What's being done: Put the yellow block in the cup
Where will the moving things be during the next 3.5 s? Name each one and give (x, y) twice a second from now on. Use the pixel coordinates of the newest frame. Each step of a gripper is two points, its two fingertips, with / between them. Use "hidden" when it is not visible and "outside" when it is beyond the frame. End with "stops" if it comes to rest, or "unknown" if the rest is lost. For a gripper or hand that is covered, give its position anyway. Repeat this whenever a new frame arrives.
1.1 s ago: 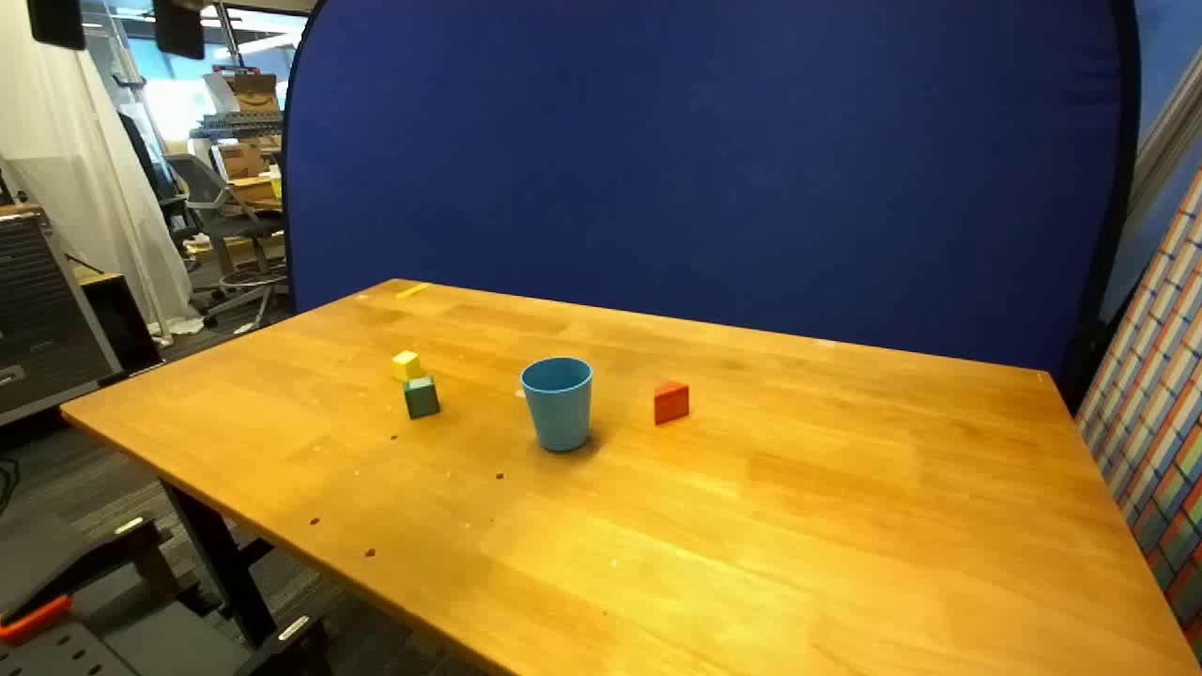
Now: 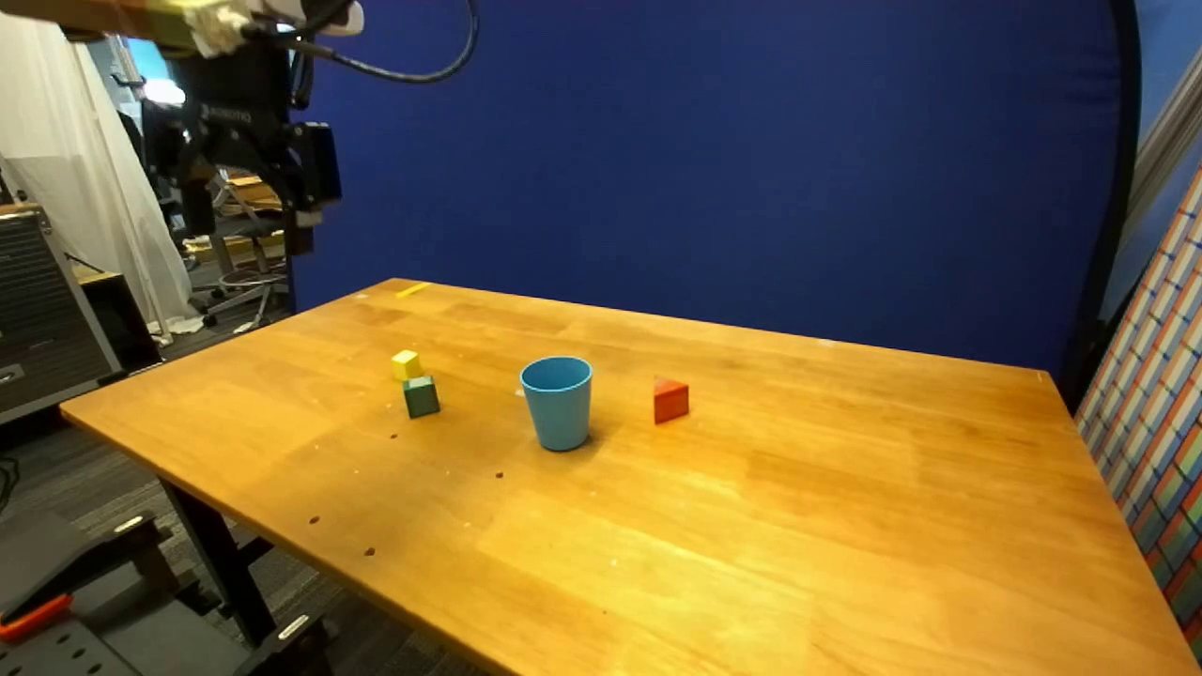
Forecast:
yellow block: (406, 366) (406, 366) (406, 366) (407, 366) (421, 363) (438, 357) (503, 304) (567, 274)
gripper: (299, 254)/(207, 237) (358, 354)/(279, 350) (415, 362)/(347, 367) (451, 360)/(387, 367) (450, 375)/(401, 379) (450, 371)/(424, 373) (523, 307)/(497, 310) (588, 295)/(560, 297)

